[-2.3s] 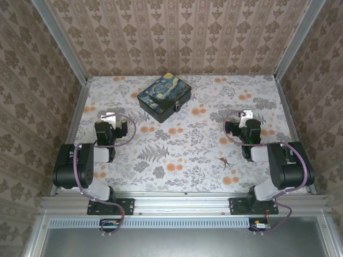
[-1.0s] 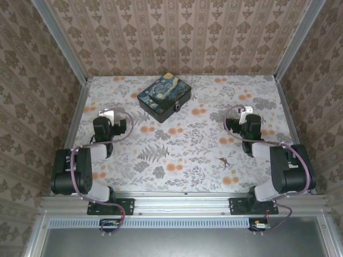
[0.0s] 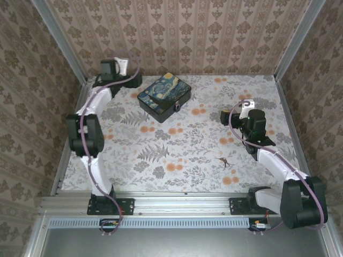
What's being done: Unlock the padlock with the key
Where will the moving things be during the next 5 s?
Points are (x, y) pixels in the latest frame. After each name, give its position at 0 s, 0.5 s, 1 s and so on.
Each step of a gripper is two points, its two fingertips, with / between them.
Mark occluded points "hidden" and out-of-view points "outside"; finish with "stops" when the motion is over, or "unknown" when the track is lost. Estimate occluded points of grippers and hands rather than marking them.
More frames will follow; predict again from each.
Starry Night tin box: (165, 97) (166, 97) (166, 97) (165, 98) (174, 104) (188, 114) (191, 118) (192, 117) (190, 118) (181, 121) (177, 122)
small metal padlock: (177, 108) (179, 109) (179, 109) (178, 109) (188, 115) (203, 125) (208, 128) (208, 128) (202, 131) (187, 138) (180, 140)
robot's left gripper: (124, 76)/(140, 78) (157, 86)/(167, 91) (158, 91)/(169, 96) (149, 85)/(160, 89) (155, 91)/(162, 97) (175, 107)/(180, 116) (167, 106)/(180, 112) (177, 128)/(191, 129) (171, 121)/(184, 119) (151, 113)/(164, 110) (144, 121)/(158, 120)
robot's right gripper: (224, 111)/(243, 110) (209, 118)/(227, 114) (206, 119)/(224, 114) (203, 119)/(221, 114) (204, 120)/(222, 115) (207, 117)/(226, 114) (213, 98)/(229, 99) (204, 96)/(217, 98) (203, 106)/(216, 108) (190, 121)/(204, 122) (191, 121)/(204, 122)

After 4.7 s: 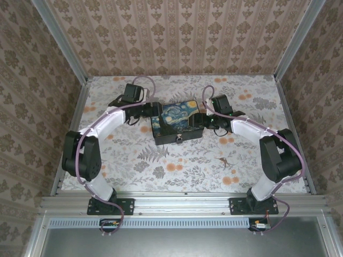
robot's left gripper: (146, 112)/(160, 110) (148, 128)/(161, 125) (152, 120)/(165, 118) (140, 114)/(155, 113) (123, 111)/(141, 109) (163, 135)/(180, 141) (166, 136)/(184, 142) (162, 132)/(180, 138) (163, 131)/(180, 137) (163, 131)/(180, 137) (161, 129)/(179, 135)
robot's right gripper: (190, 122)/(203, 123) (191, 119)/(203, 121) (189, 118)/(201, 120) (200, 115)/(214, 118) (219, 147)/(230, 150) (220, 152)/(227, 154) (221, 155)/(226, 156) (222, 157)/(225, 158) (221, 156)/(225, 157) (220, 157)/(223, 158) (219, 158)/(224, 159)

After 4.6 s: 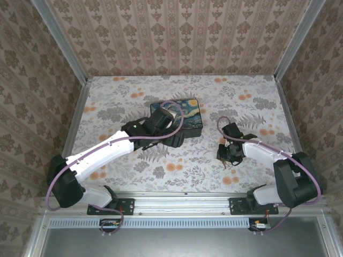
small keys on a ring: (223, 161) (223, 161) (222, 161) (221, 161) hidden (210, 148) (202, 143) (195, 141) (189, 139) (186, 138) (186, 137)
robot's left gripper: (162, 131)/(180, 137) (161, 129)/(179, 135) (159, 131)/(176, 137) (175, 142)/(190, 147) (193, 151)/(202, 151) (195, 147)/(202, 144) (193, 144)/(198, 135) (190, 142)/(193, 130) (187, 141)/(189, 128) (185, 136)/(186, 126) (185, 132)/(185, 126)
robot's right gripper: (219, 157)/(223, 158) (220, 159)/(224, 160) (221, 160)/(222, 160) (218, 155)/(219, 155) (215, 149)/(215, 149) (209, 145)/(209, 145) (198, 138)/(198, 138) (190, 134)/(191, 134) (187, 135)/(187, 135) stops

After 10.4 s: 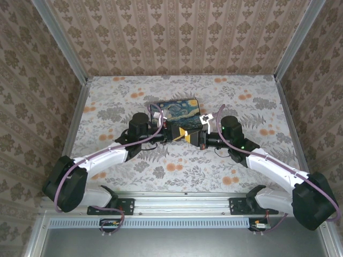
small keys on a ring: (186, 135) (186, 137) (184, 135) (183, 134) (182, 131) (180, 128) (178, 126) (177, 126) (176, 125) stops
robot's left gripper: (185, 133)/(185, 133) (181, 131)/(181, 130) (183, 131)/(183, 130) (181, 127)/(181, 126) (178, 123)/(178, 123) (175, 120)/(175, 119) (174, 118)/(174, 118) stops
robot's right gripper: (186, 137)/(186, 137) (190, 135)/(195, 133) (186, 133)/(188, 132) (184, 131)/(185, 130) (182, 127)/(184, 128) (181, 122)/(182, 124) (179, 122)/(180, 124) (177, 124)/(177, 125) (176, 123)/(176, 124) stops

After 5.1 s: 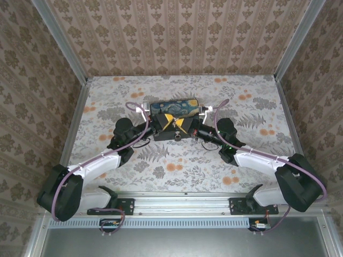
small keys on a ring: (175, 123) (175, 124) (176, 126) (176, 128) (177, 128) stops
robot's left gripper: (172, 117)/(172, 117) (170, 122)/(171, 119) (173, 121)/(173, 120) (174, 122)/(174, 122) (175, 122)/(175, 122) (174, 125)/(174, 124) (178, 126)/(178, 126) (178, 124)/(178, 124) stops
robot's right gripper: (177, 122)/(177, 122) (178, 124)/(178, 124) (177, 127)/(177, 127) (176, 127)/(177, 128) (178, 127)/(178, 128) (184, 124)/(186, 125) (179, 125)/(181, 127) stops

